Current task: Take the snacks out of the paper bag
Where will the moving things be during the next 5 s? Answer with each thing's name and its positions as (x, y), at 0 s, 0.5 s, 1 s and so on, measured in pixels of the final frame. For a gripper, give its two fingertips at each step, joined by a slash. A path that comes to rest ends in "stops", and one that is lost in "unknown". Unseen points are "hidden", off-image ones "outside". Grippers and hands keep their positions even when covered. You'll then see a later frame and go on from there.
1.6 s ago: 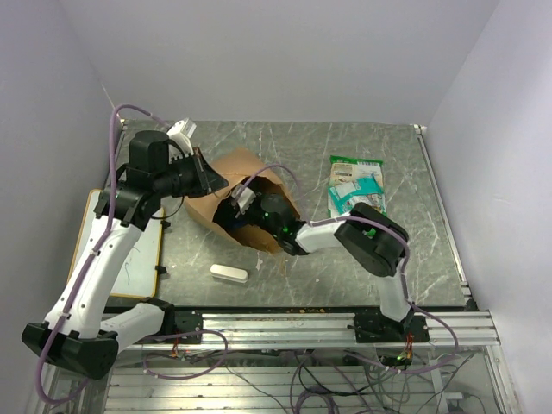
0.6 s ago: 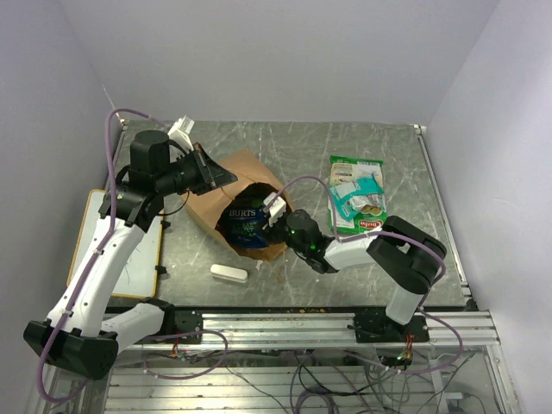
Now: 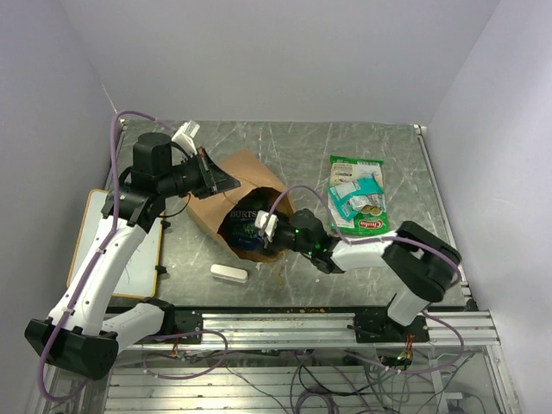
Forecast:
blue Burts sea salt and vinegar crisp packet: (245, 225) (245, 225) (245, 224) (245, 223) (243, 220) (251, 223) (284, 204) hidden hidden hidden hidden
robot's left gripper: (240, 183)/(240, 183) (240, 186)/(240, 186) (241, 185)/(241, 185) (240, 186)/(240, 186) (238, 185)/(238, 185) (232, 179)/(232, 179) (229, 176)/(229, 176) (222, 179)/(222, 179) (223, 181)/(223, 181) (229, 181)/(229, 181) (231, 180)/(231, 180)
robot's right gripper: (251, 243)/(258, 220) (262, 258)/(259, 238) (255, 248)/(254, 229) (245, 236)/(248, 217) (238, 227)/(238, 226) (257, 226)/(257, 224) (290, 206)/(291, 205) (352, 169)/(354, 169) (376, 155)/(377, 155) (357, 171)/(358, 171) (343, 184)/(344, 183)

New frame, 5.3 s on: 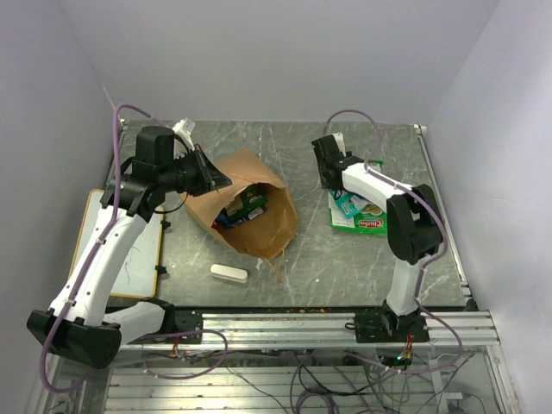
brown paper bag: (242, 204) (243, 204) (243, 204) (239, 204) (237, 203) (236, 197) (236, 196) (238, 198) (236, 196) stops
robot's left gripper: (231, 181)/(231, 181) (231, 184)/(231, 184) (232, 183)/(232, 183) (235, 185)/(235, 185) (234, 180)/(234, 180) (233, 180)/(233, 180) (226, 179)/(226, 179) (230, 182)/(230, 182) (233, 183)/(233, 183) (233, 186)/(233, 186) (220, 186)/(220, 186)
robot's right gripper: (333, 183)/(349, 180) (305, 208)/(323, 199) (268, 248)/(270, 223) (241, 230)/(238, 211) (241, 211)/(236, 193) (238, 197)/(237, 191) (244, 195)/(244, 194) (245, 215)/(245, 210) (222, 210)/(232, 187) (209, 192)/(225, 172) (221, 187)/(222, 186)

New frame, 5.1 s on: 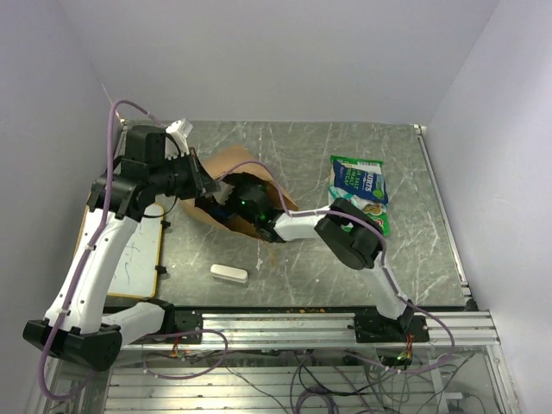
brown paper bag: (237, 194) (235, 201) (236, 203) (236, 210) (237, 213) (239, 212) stops
green and yellow snack packet: hidden (229, 209) (238, 225) (246, 235) (250, 241) (253, 242) (271, 239) (309, 222) (340, 212) (355, 216) (356, 215)
blue Burts spicy sweet chilli crisp packet: (223, 207) (223, 212) (226, 214) hidden hidden hidden hidden (245, 220) stops
robot's left gripper: (219, 187)/(219, 187) (223, 191)/(223, 191) (226, 192)/(226, 192) (233, 205)/(233, 205) (236, 209)/(236, 209) (237, 205)/(237, 205) (235, 196)/(235, 196) (235, 195)/(235, 195) (232, 188)/(232, 188) (238, 190)/(238, 190) (238, 190)/(238, 190)
robot's right gripper: (224, 190)/(224, 189) (234, 211)/(234, 210) (242, 231)/(242, 230) (251, 251)/(249, 238) (250, 259)/(248, 244) (250, 243)/(250, 242) (271, 252)/(271, 251) (311, 231)/(311, 229) (352, 205)/(353, 204) (350, 214)/(350, 212) (354, 225)/(354, 224)

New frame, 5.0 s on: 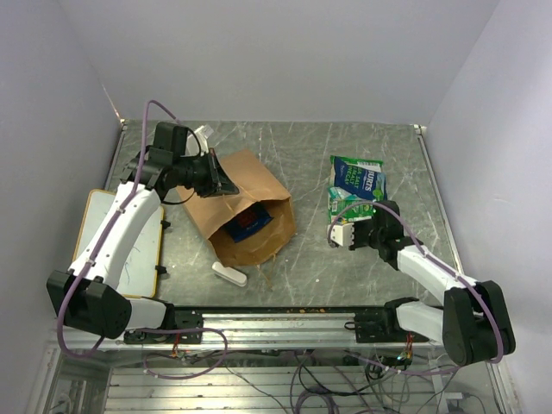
brown paper bag: (240, 208) (240, 208) (240, 208) (240, 208) (238, 206) (235, 203) (232, 199) stops
blue Burts spicy sweet chilli crisp packet: (246, 220) (246, 220) (245, 220) (245, 219) (242, 217) (240, 215) stops
robot's left gripper: (238, 190)/(238, 190) (238, 188)/(238, 188) (237, 186)/(237, 186) (236, 185)/(236, 185) (231, 185)/(231, 185) (229, 183)/(229, 183) (229, 187)/(229, 187) (228, 195)/(228, 195) (230, 193)/(230, 193) (231, 186)/(231, 186) (230, 187)/(230, 187)
robot's right gripper: (353, 225)/(353, 224) (360, 235)/(361, 219) (347, 239)/(352, 211) (306, 243)/(316, 209) (273, 224)/(291, 197) (255, 258)/(266, 224) (249, 262)/(246, 231) (246, 249)/(241, 221) (247, 248)/(244, 225) (246, 228)/(243, 211) (233, 213)/(232, 209)

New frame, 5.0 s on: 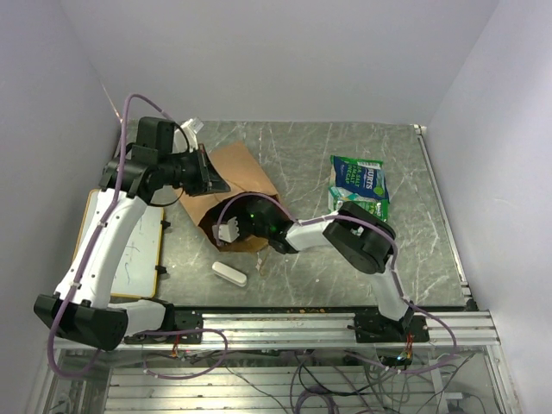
blue Burts spicy sweet chilli crisp packet: (236, 215) hidden (266, 237) (306, 215) (333, 217) (359, 218) (378, 219) (385, 217) (386, 215) (376, 213) (367, 210)
robot's left gripper: (229, 188)/(229, 188) (229, 191)/(229, 191) (232, 184)/(232, 184) (229, 175)/(229, 175) (230, 175)/(230, 175) (232, 175)/(232, 175) (235, 176)/(235, 176) (232, 176)/(232, 176) stops
robot's right gripper: (233, 213)/(232, 209) (239, 221)/(239, 220) (271, 229)/(272, 228) (324, 203)/(325, 202) (347, 188)/(348, 188) (390, 191)/(392, 191) (376, 196)/(378, 196) (387, 195)/(388, 195) (392, 192)/(393, 192) (371, 193)/(372, 193) (349, 199)/(350, 199)

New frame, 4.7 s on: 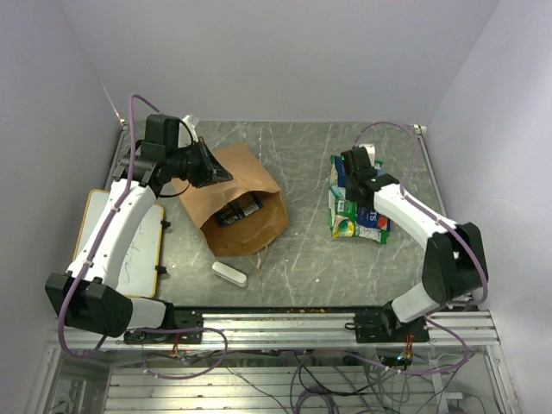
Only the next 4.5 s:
robot's left gripper: (231, 177)/(231, 177) (229, 177)/(229, 177) (226, 182)/(226, 182) (222, 192)/(222, 192) (224, 192)/(224, 192) (226, 189)/(226, 189) (224, 185)/(224, 185) (222, 180)/(222, 180) stops
robot's right gripper: (357, 194)/(358, 194) (344, 196)/(347, 196) (335, 192)/(361, 193) (321, 203)/(346, 198) (288, 214)/(308, 199) (277, 266)/(277, 237) (243, 238)/(239, 222) (235, 225)/(231, 211) (230, 216)/(227, 202) (230, 211)/(230, 210)

